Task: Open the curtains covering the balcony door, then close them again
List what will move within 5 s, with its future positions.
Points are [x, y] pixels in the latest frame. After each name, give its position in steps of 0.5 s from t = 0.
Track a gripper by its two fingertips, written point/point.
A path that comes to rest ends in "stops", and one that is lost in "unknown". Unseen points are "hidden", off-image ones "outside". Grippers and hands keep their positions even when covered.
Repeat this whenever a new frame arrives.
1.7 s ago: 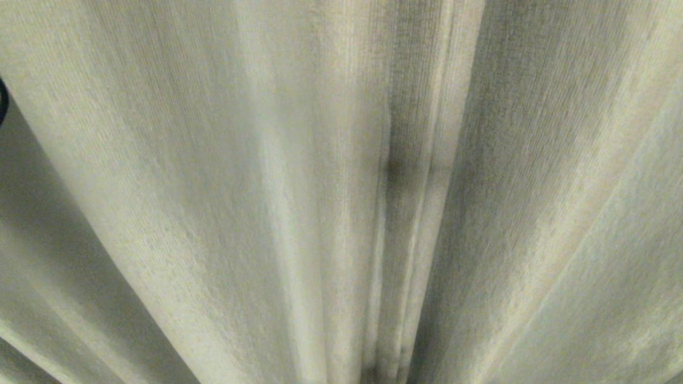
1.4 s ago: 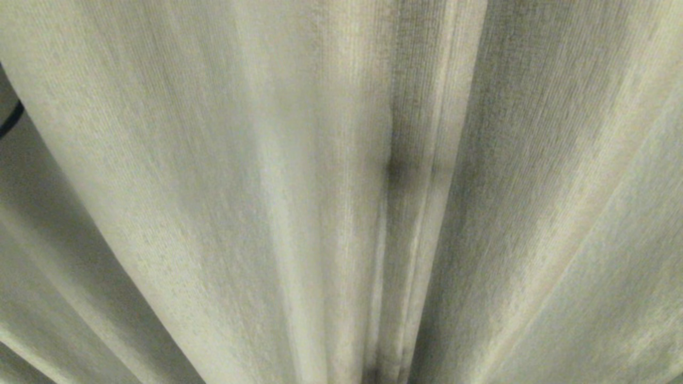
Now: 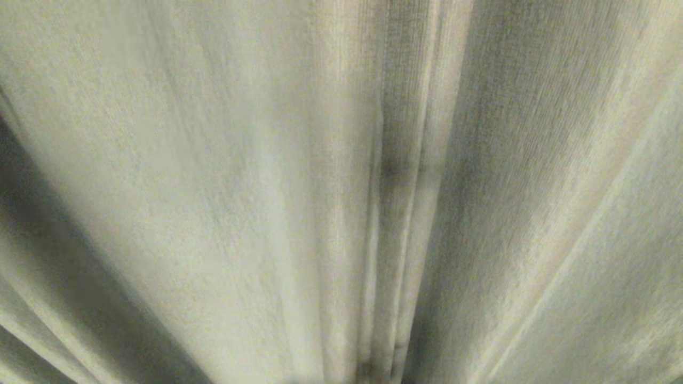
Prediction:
beige blackout curtain: [187, 192] [179, 192] [164, 193] [151, 196] [134, 208] [109, 231] [84, 255] [75, 269] [73, 280] [68, 297] [55, 326]
beige blackout curtain: [526, 192] [520, 192] [512, 192] [517, 192] [537, 205] [572, 238] [607, 271] [624, 299] [634, 325] [646, 346] [660, 362]

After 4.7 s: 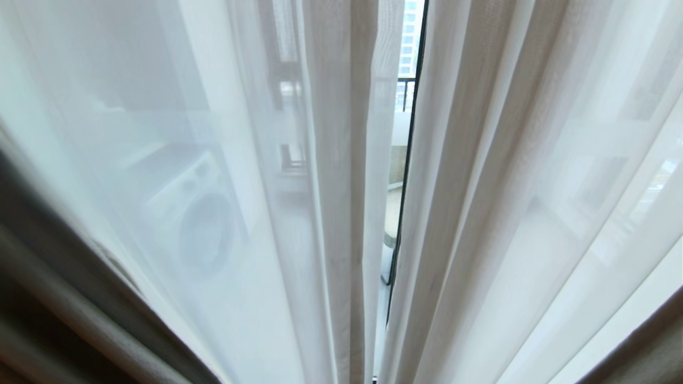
beige blackout curtain: [65, 308] [46, 341] [37, 348] [37, 349] [35, 352] [29, 358] [23, 364] [17, 367] stops
beige blackout curtain: [651, 353] [668, 370] hidden hidden hidden hidden hidden hidden hidden hidden hidden

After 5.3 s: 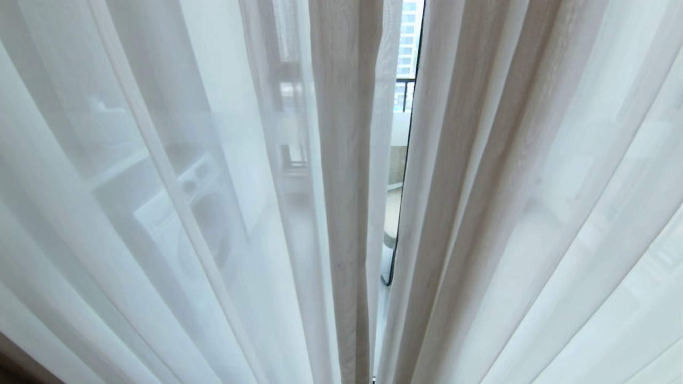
left gripper: outside outside outside outside outside outside outside [348, 3]/[344, 0] [365, 0]/[361, 0] outside outside

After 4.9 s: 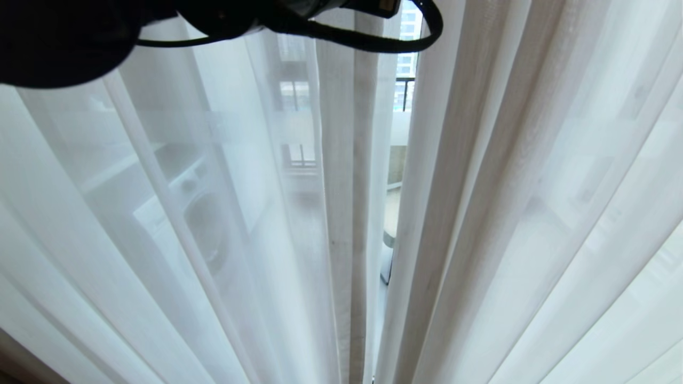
white sheer curtain: [194, 190] [192, 190] [185, 192] [171, 196] [156, 201] [139, 205] [121, 208] [107, 212] stops

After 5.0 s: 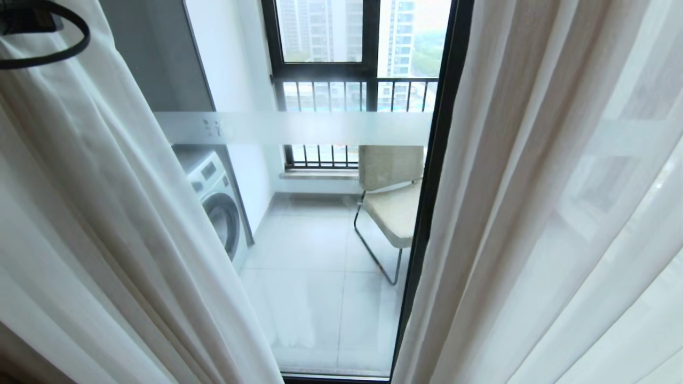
beige blackout curtain: [21, 365] [28, 361] [34, 359] [41, 354] [45, 347] [46, 342] [48, 338] [47, 337] [39, 346] [25, 361] [16, 370]
white sheer curtain: [106, 215] [112, 218] [109, 217] [101, 217] [92, 219] [88, 220] [83, 221] [76, 234] [71, 269] [63, 308] [53, 323]

